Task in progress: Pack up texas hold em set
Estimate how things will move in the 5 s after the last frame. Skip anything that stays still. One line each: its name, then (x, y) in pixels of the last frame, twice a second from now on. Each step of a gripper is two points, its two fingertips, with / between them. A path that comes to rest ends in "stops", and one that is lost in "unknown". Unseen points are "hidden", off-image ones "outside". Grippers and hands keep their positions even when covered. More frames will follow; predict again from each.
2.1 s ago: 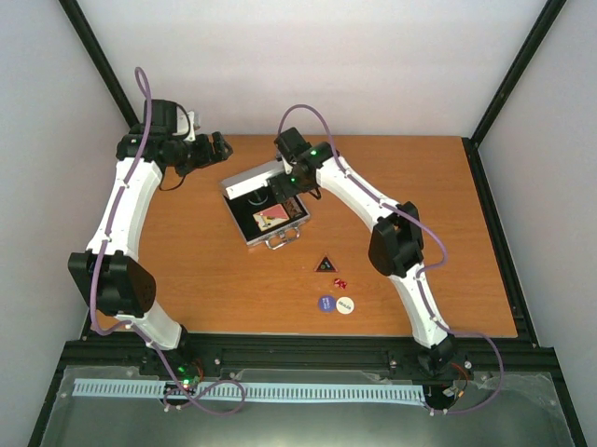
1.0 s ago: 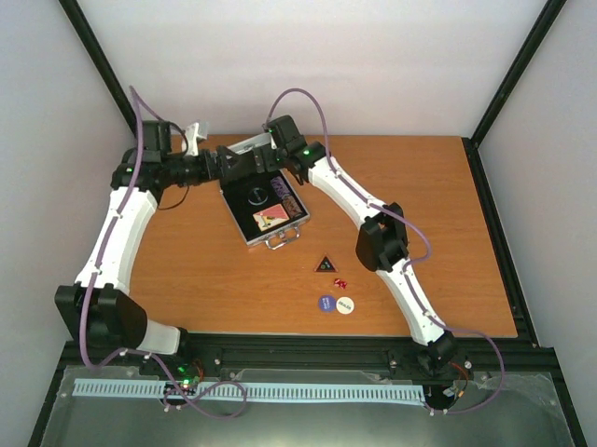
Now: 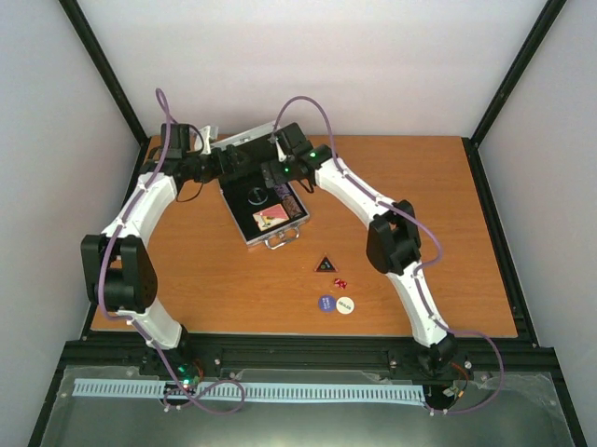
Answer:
aluminium poker case: (260, 185) (260, 185) (260, 185) (264, 193) (268, 209) (269, 225) (269, 225) (269, 220) stops
playing card deck: (271, 217) (271, 217) (271, 217) (274, 225) (276, 239) (276, 250) stops
robot's left gripper: (226, 167)/(249, 158) (224, 165)/(247, 157) (224, 166)/(247, 157) (224, 166)/(247, 157) (222, 170)/(245, 161) (222, 173)/(244, 164) (219, 172)/(243, 164) (219, 163)/(242, 157) (235, 179)/(252, 173) (239, 191)/(256, 181) (238, 189)/(256, 179)
robot's right gripper: (265, 176)/(294, 167) (283, 207)/(313, 199) (288, 216)/(317, 208) (291, 221)/(320, 213) (292, 246)/(320, 233) (292, 258)/(321, 243) (285, 245)/(312, 227) (286, 233)/(313, 217) (282, 226)/(310, 210) (282, 227)/(310, 211) (314, 255)/(343, 240)

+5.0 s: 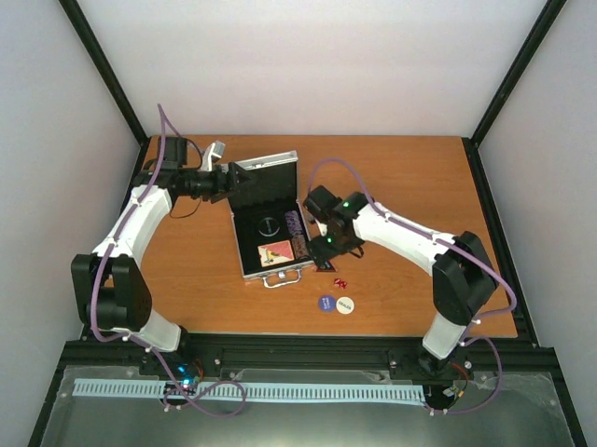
robot's right gripper: (317, 259)/(345, 245) (331, 278)/(347, 272) (331, 279)/(342, 274) (331, 280)/(343, 276) (334, 282)/(344, 278) (335, 282)/(341, 280) (319, 256)/(325, 254) (286, 236)/(291, 234) (270, 230)/(275, 229) (276, 235)/(281, 233) (270, 238)/(285, 233)

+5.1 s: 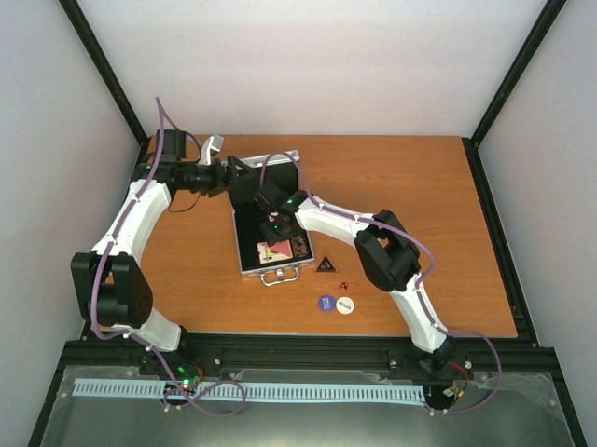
robot's right gripper: (270, 238)/(286, 232) (277, 233)/(296, 226) (325, 268)/(344, 261) (333, 287)/(350, 282) (339, 287)/(350, 285) (335, 273)/(341, 272) (287, 226)/(292, 225) (275, 224)/(280, 223) (268, 233)/(273, 232) stops

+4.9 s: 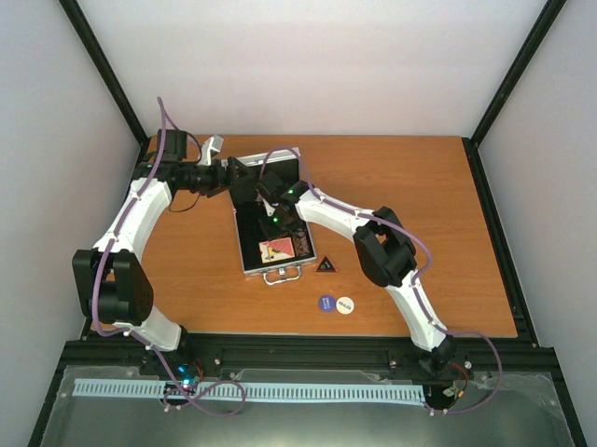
robot's right gripper: (266, 237)/(277, 233) (280, 237)/(296, 230) (313, 262)/(333, 254) (263, 241)/(280, 233) (251, 237)/(267, 228) (251, 242)/(267, 234) (252, 243)/(268, 235) (252, 240)/(268, 230) (268, 242)/(287, 230) (314, 268)/(340, 253) (311, 273)/(338, 259)

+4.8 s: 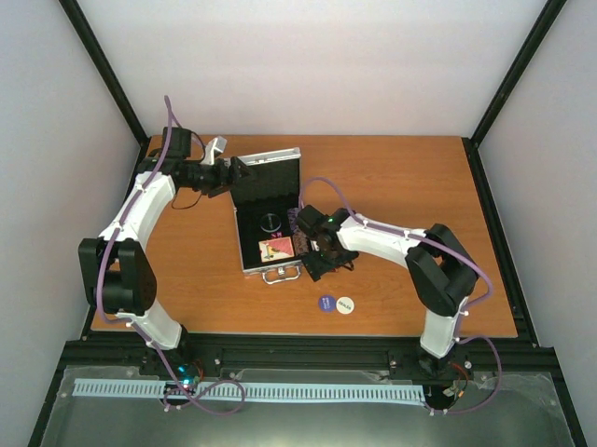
black triangular marker: (326, 265) (326, 265) (326, 265) hidden hidden hidden hidden hidden (271, 223) stops
robot's right gripper: (315, 274)/(342, 259) (311, 271)/(334, 260) (314, 270)/(333, 263) (306, 245)/(324, 237) (269, 225)/(286, 218) (253, 217)/(270, 211) (254, 218)/(272, 212) (257, 225)/(283, 215) (282, 233)/(313, 221) (314, 297)/(340, 280) (311, 307)/(334, 291)

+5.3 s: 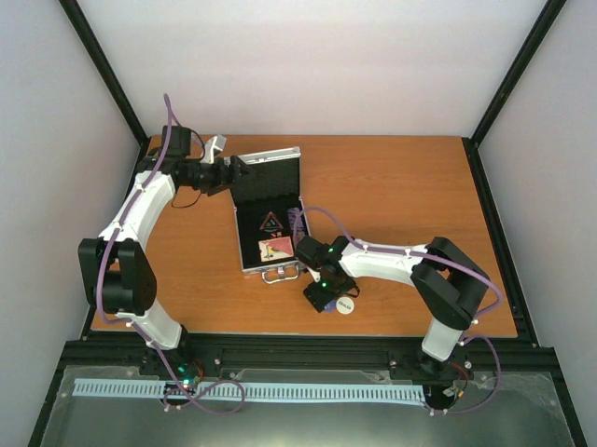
blue small blind button: (326, 304) (326, 304) (327, 304) (328, 304) hidden hidden (276, 243) stops
robot's right gripper: (316, 307)/(337, 292) (317, 312)/(337, 296) (317, 310)/(331, 300) (313, 296)/(324, 286) (273, 257)/(284, 247) (268, 245)/(282, 234) (270, 251)/(295, 232) (318, 296)/(347, 279) (332, 309)/(358, 296) (341, 305)/(352, 300) (320, 273)/(332, 268)

